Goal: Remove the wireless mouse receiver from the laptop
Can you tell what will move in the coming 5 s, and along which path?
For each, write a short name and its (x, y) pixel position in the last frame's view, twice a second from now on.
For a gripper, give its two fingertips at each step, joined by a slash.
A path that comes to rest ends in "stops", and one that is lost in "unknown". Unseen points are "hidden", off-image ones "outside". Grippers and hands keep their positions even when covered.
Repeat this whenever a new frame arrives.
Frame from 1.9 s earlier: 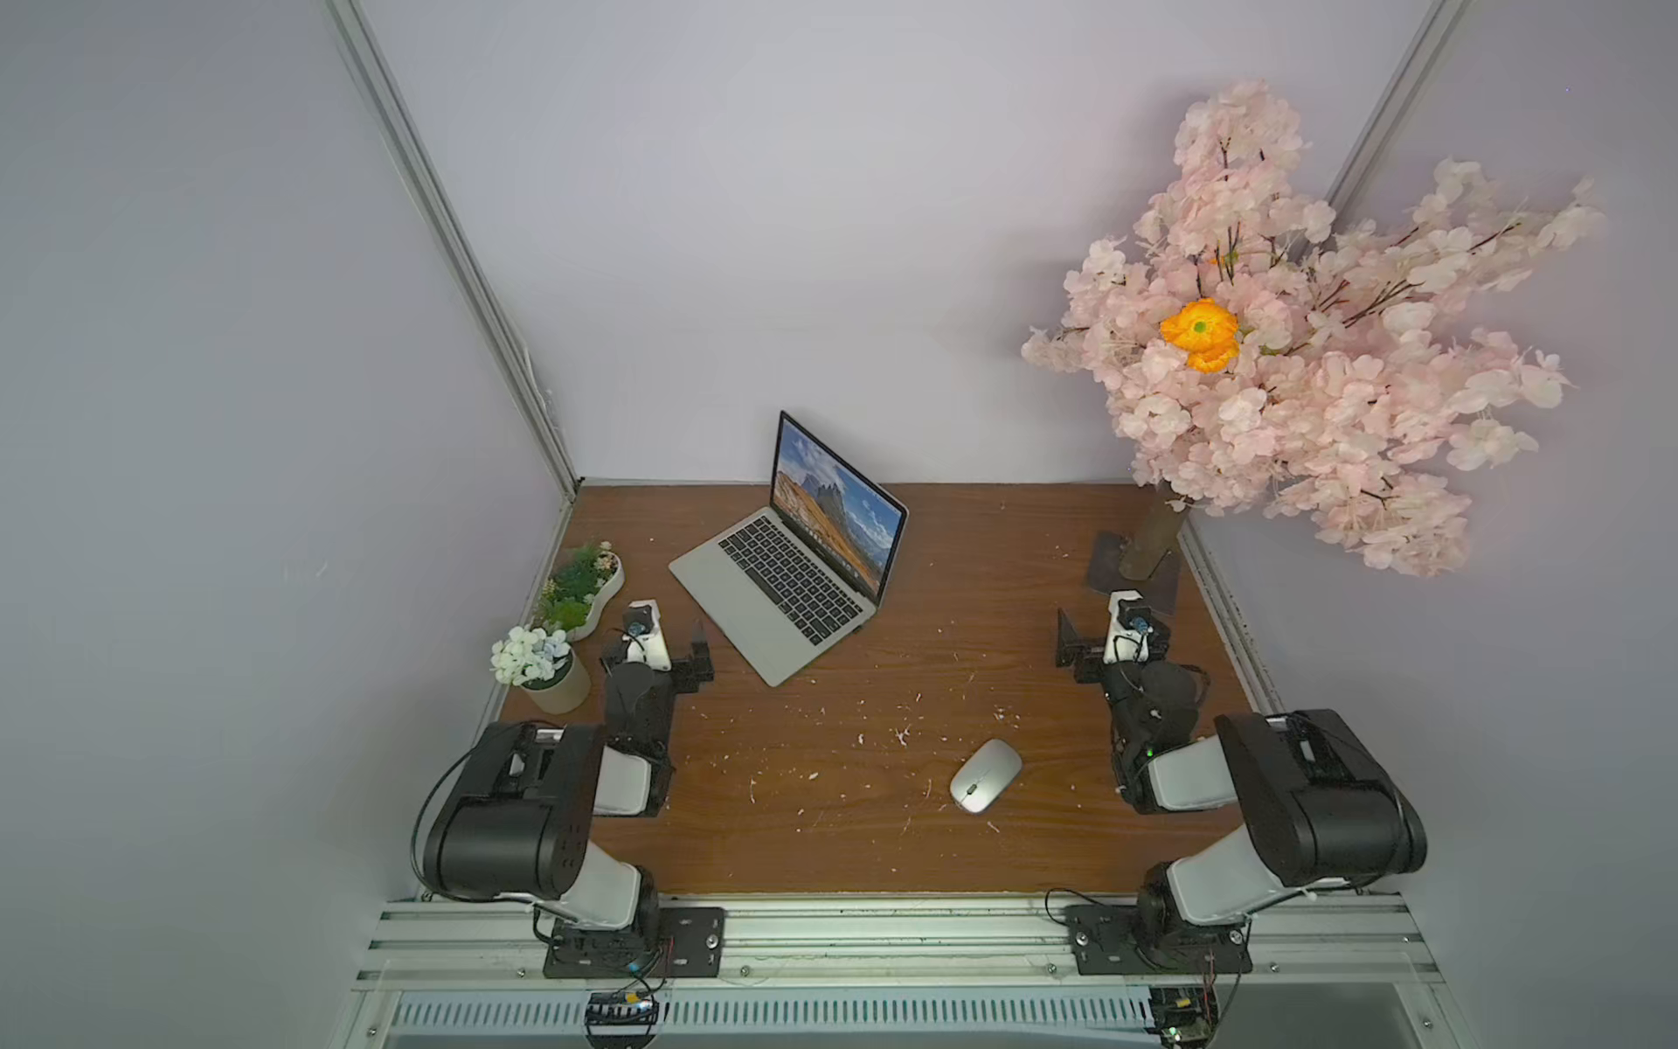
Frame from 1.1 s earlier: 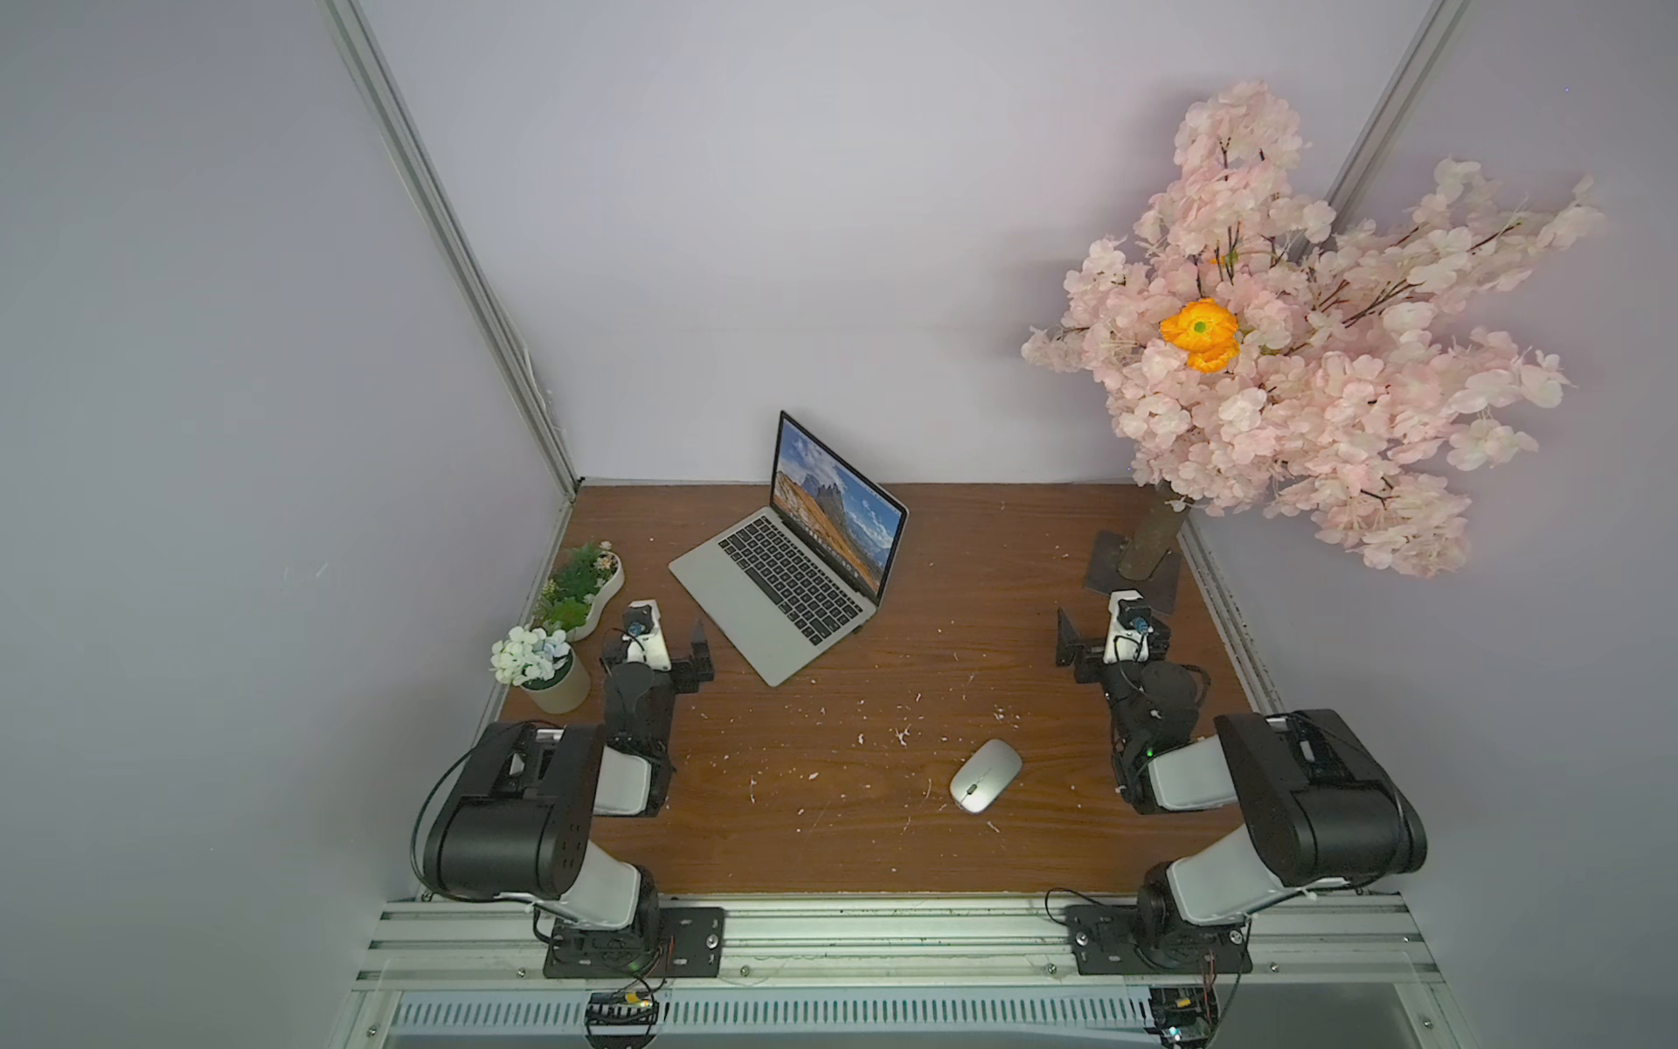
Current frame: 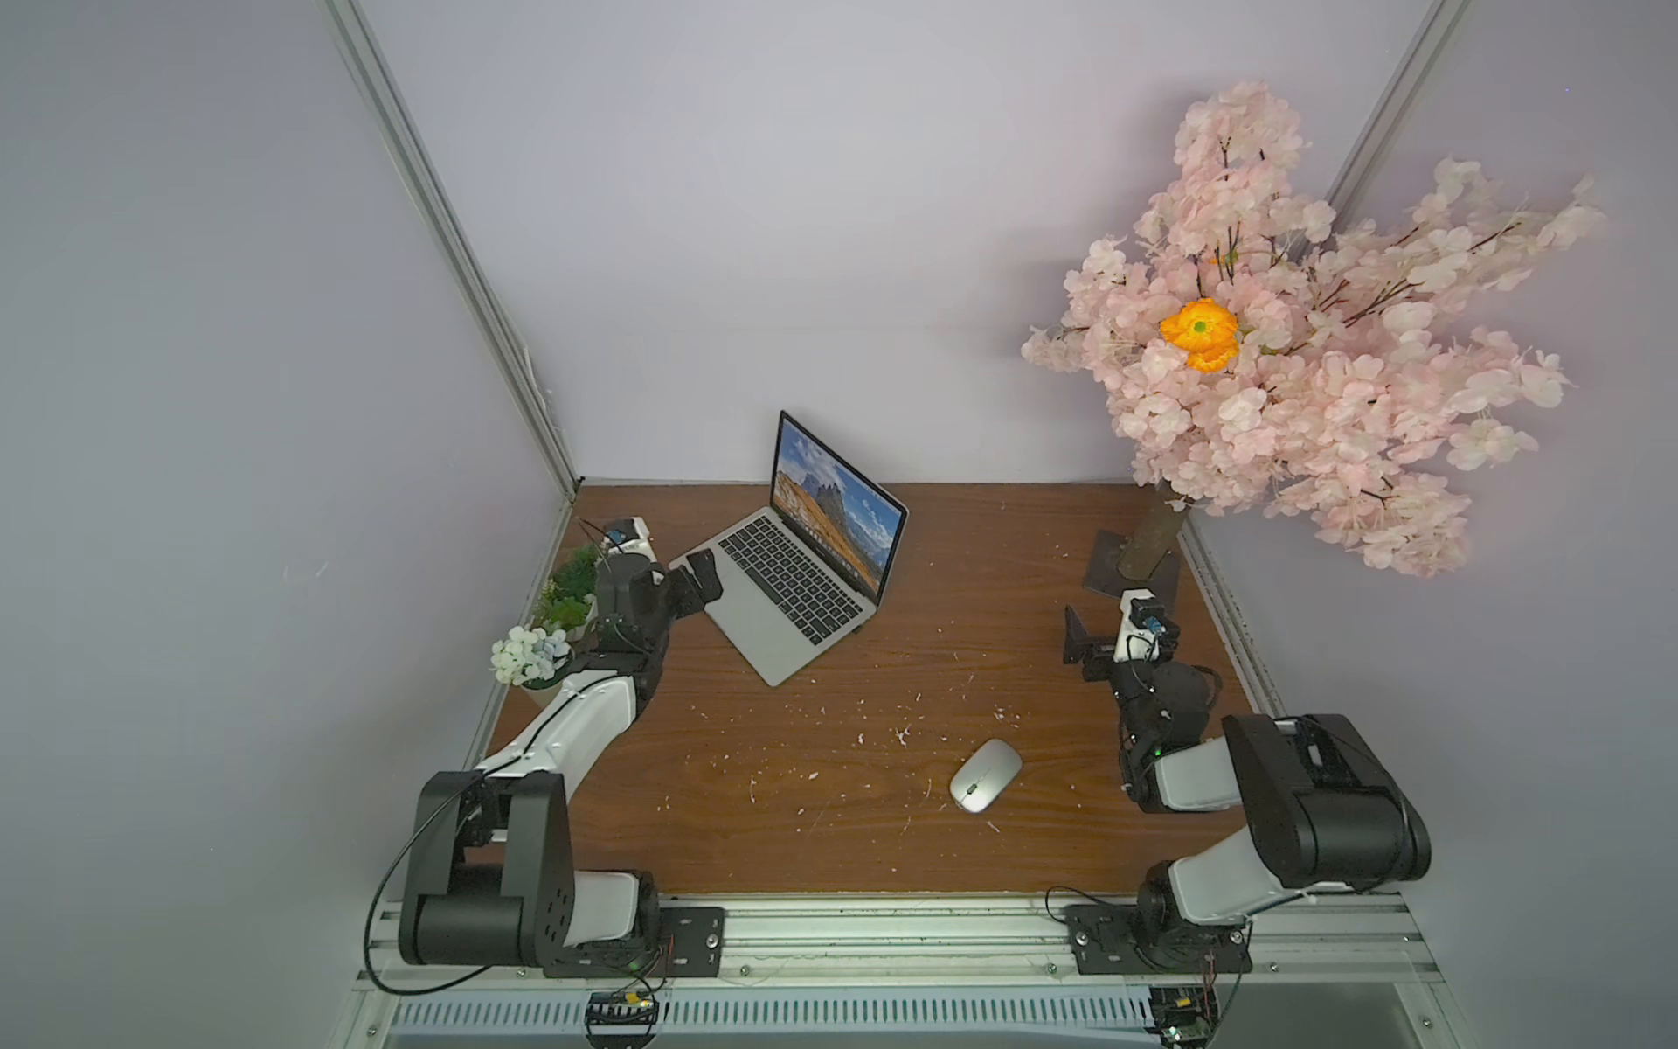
silver wireless mouse: (986, 774) (986, 774) (986, 774) (986, 774) (960, 744) (908, 714) (902, 734) (902, 740) (898, 737) stops
robot's left gripper: (656, 573)/(711, 554) (888, 653)/(941, 678) (964, 742)/(1011, 785) (973, 753)/(1007, 791) (937, 750)/(962, 776) (899, 710)/(916, 720) (900, 728)/(910, 734) (902, 734)/(911, 737) (905, 729)/(913, 733) (902, 733)/(911, 733) (844, 657)/(881, 661)
robot's right gripper: (1070, 605)/(1133, 601) (1068, 579)/(1126, 585) (1063, 636)/(1119, 649) (1060, 638)/(1114, 655) (1051, 632)/(1099, 648) (982, 637)/(1014, 607) (928, 739)/(927, 671) (913, 755)/(911, 700) (902, 749)/(900, 711) (899, 743)/(897, 723) (897, 763)/(897, 747)

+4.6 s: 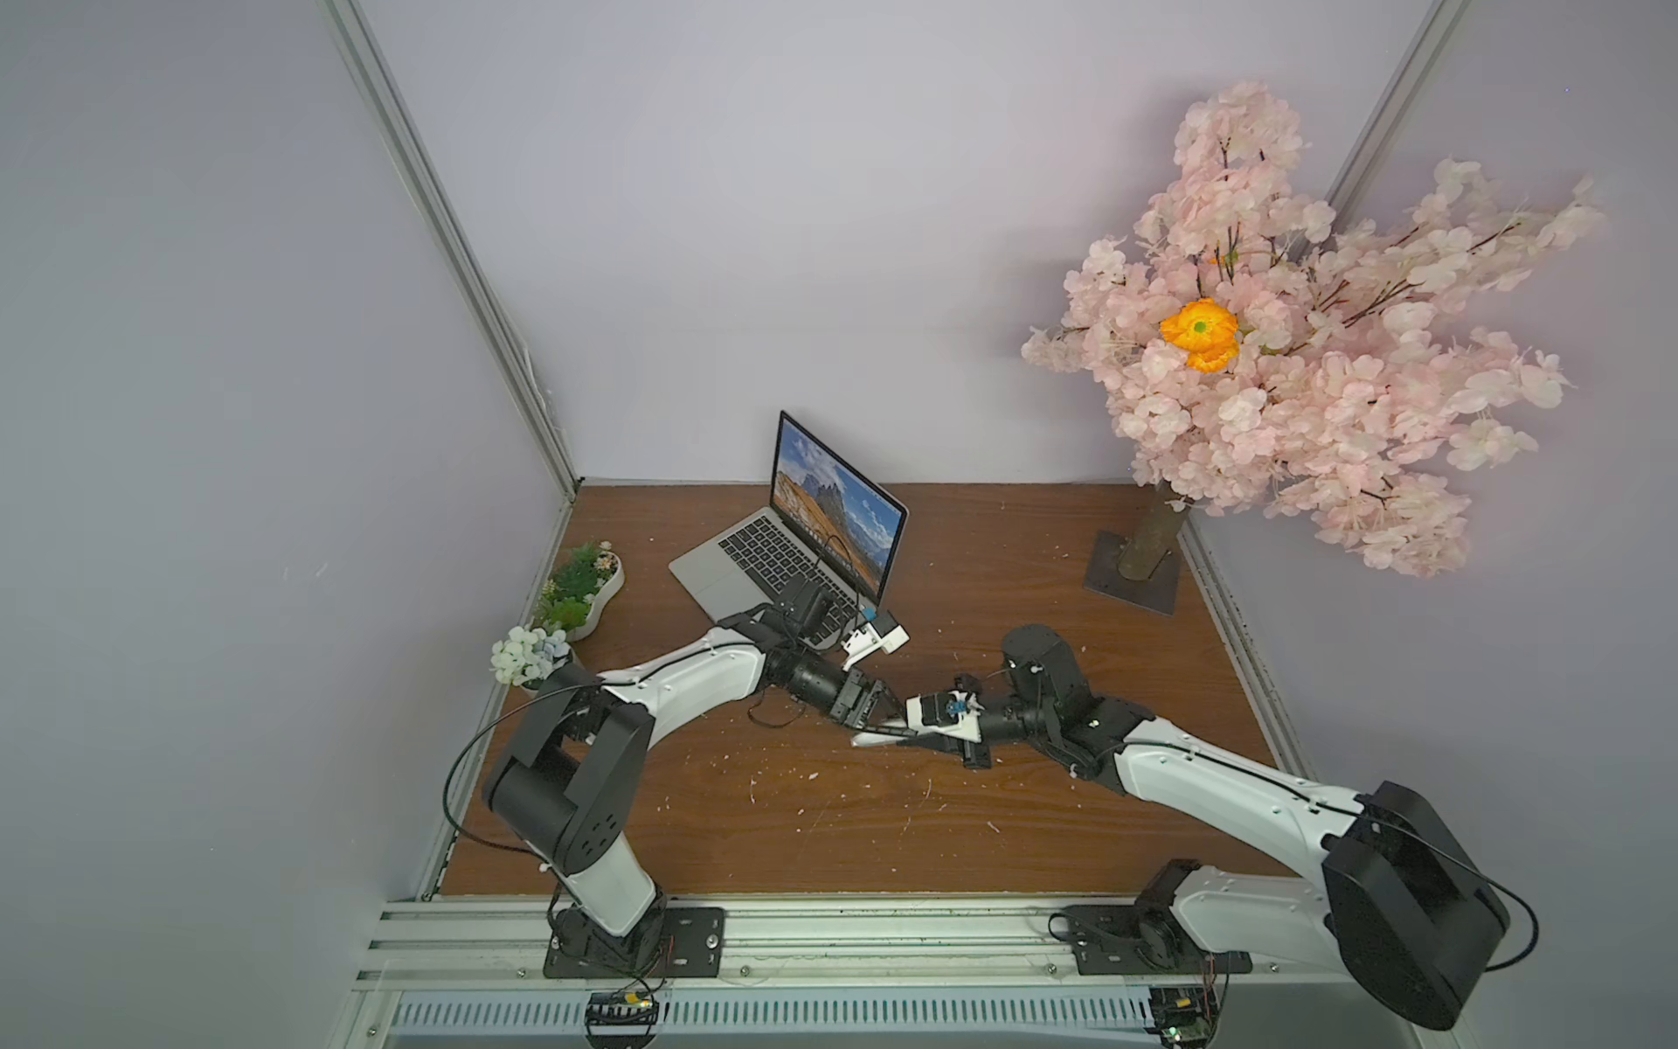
robot's left gripper: (902, 728)/(914, 730) (810, 640)/(851, 639) (770, 650)/(817, 644) (764, 648)/(811, 642) (741, 620)/(788, 609) (704, 574)/(745, 557) (690, 586)/(725, 567) (679, 587)/(710, 572) stops
robot's right gripper: (898, 743)/(896, 724) (893, 762)/(893, 749) (868, 757)/(871, 750) (864, 751)/(881, 727) (872, 686)/(901, 663) (872, 661)/(904, 650) (871, 664)/(903, 653) (865, 665)/(895, 654) (865, 659)/(893, 646) (854, 641)/(877, 628) (849, 636)/(867, 625)

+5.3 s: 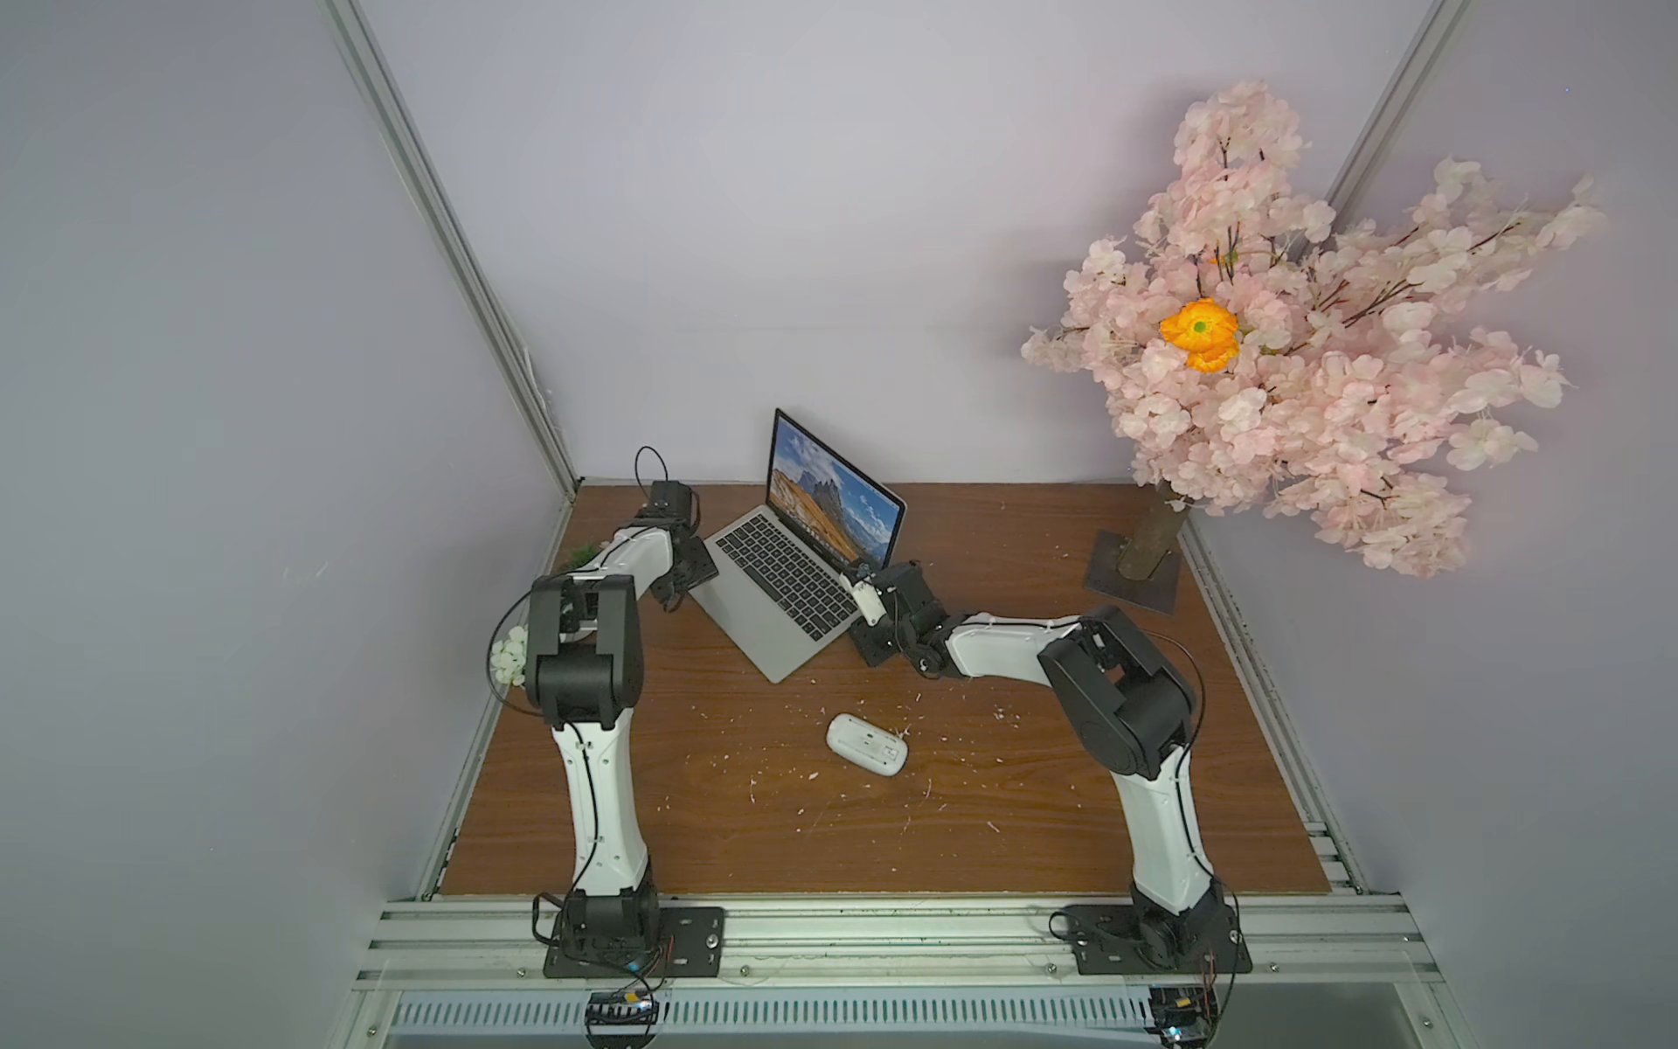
tiny USB receiver: hidden hidden (873, 653) (870, 647) (867, 641) (867, 639) (871, 645) (897, 678) (934, 724) (942, 734) (933, 715)
robot's left gripper: (673, 590)/(703, 575) (670, 590)/(700, 575) (671, 589)/(702, 573) (677, 591)/(711, 573) (682, 638)/(716, 619) (683, 643)/(718, 623) (684, 651)/(719, 631) (702, 655)/(737, 637) (794, 718)/(829, 709) (826, 721)/(858, 711) (822, 758)/(853, 747)
robot's right gripper: (850, 631)/(863, 624) (851, 623)/(854, 622) (876, 644)/(876, 644) (894, 672)/(905, 665) (863, 630)/(887, 625) (874, 623)/(890, 622) (881, 625)/(885, 625) (908, 669)/(910, 669) (941, 718)/(941, 718) stops

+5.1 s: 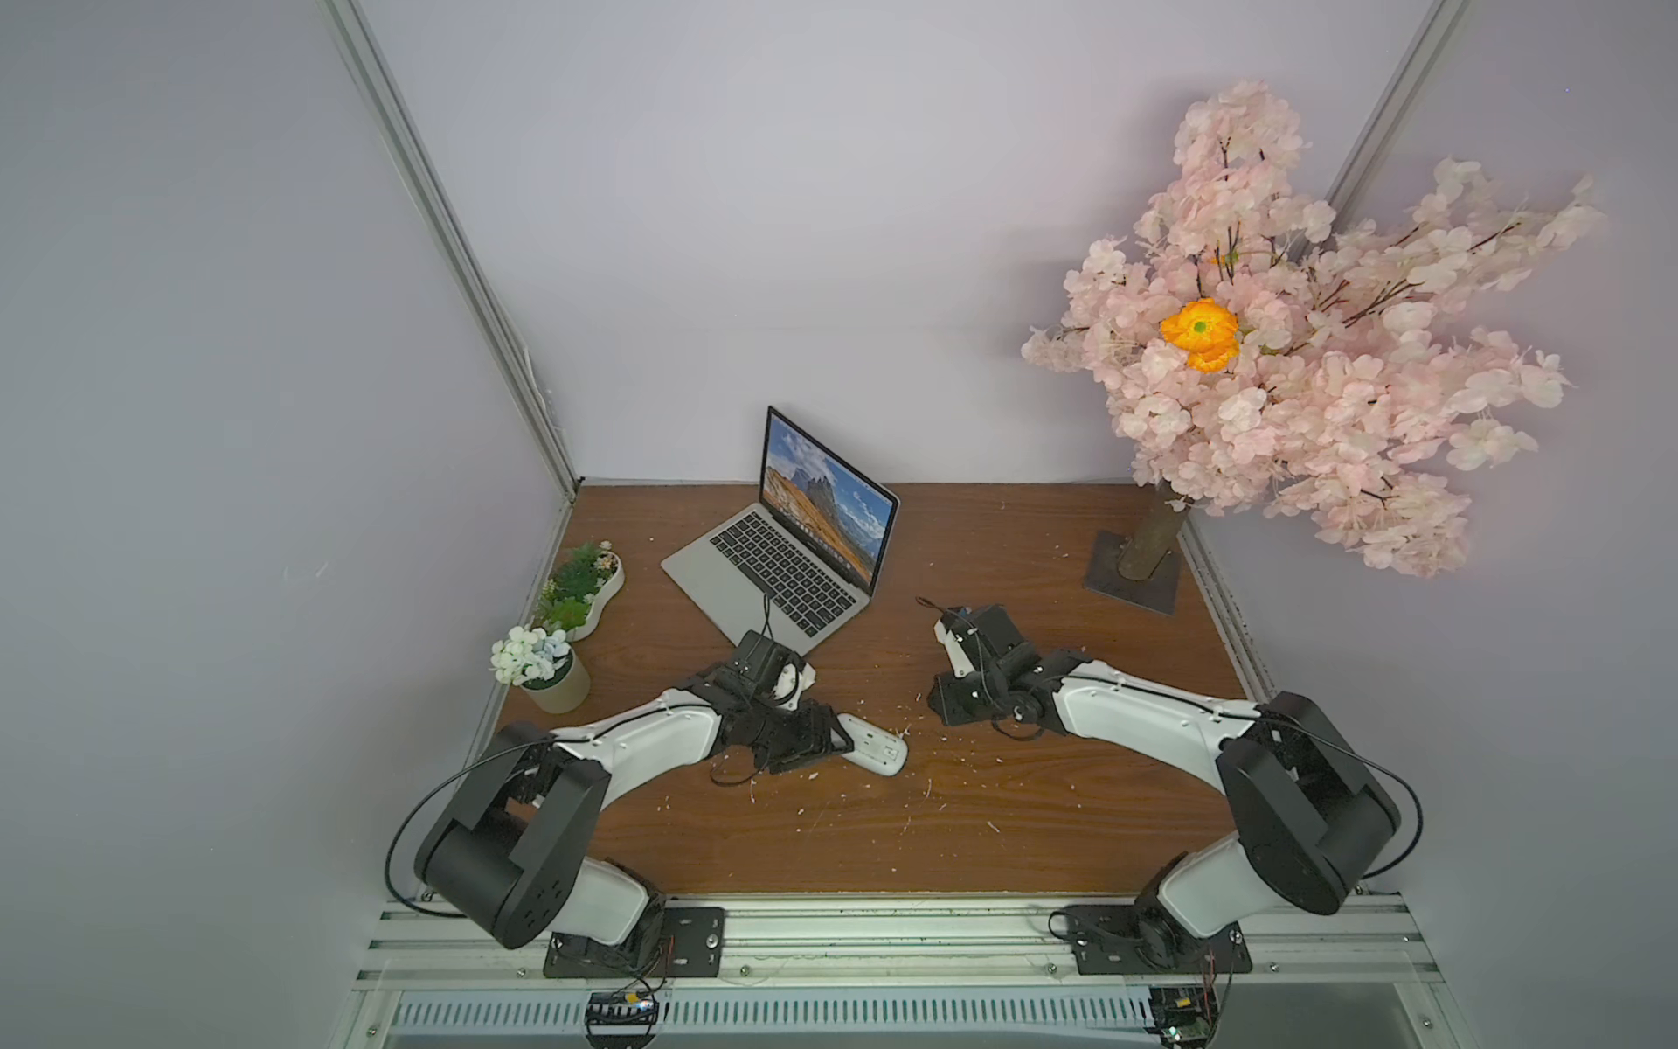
robot's right gripper: (931, 702)/(944, 701) (937, 700)/(955, 702) (924, 709)/(942, 712) (919, 717)/(937, 720) (898, 708)/(915, 712) (896, 677)/(918, 664) (944, 721)/(952, 686) (931, 716)/(933, 688) (931, 717)/(931, 699) stops

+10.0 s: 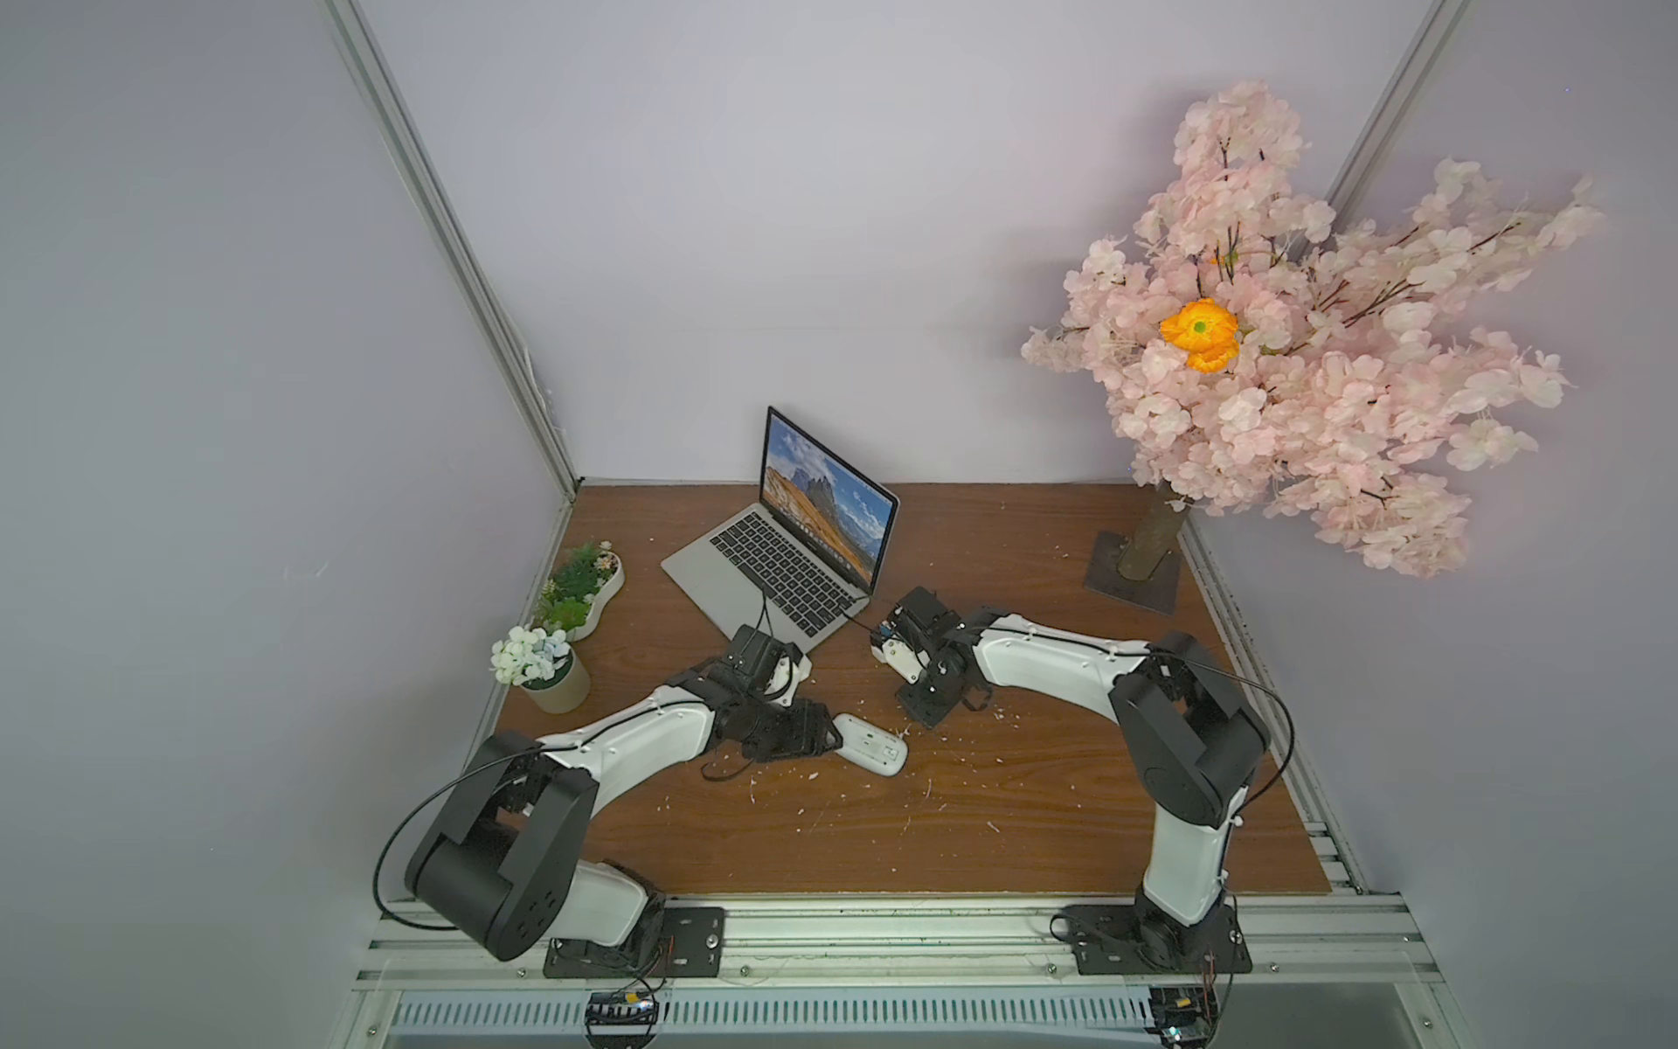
robot's left gripper: (807, 746)/(840, 742) (805, 744)/(839, 740) (806, 744)/(839, 740) (806, 744)/(839, 740) (809, 739)/(842, 735) (819, 736)/(851, 732) (815, 669)/(851, 714) (837, 707)/(844, 773) (860, 699)/(860, 765) (874, 694)/(877, 758) (885, 695)/(893, 753)

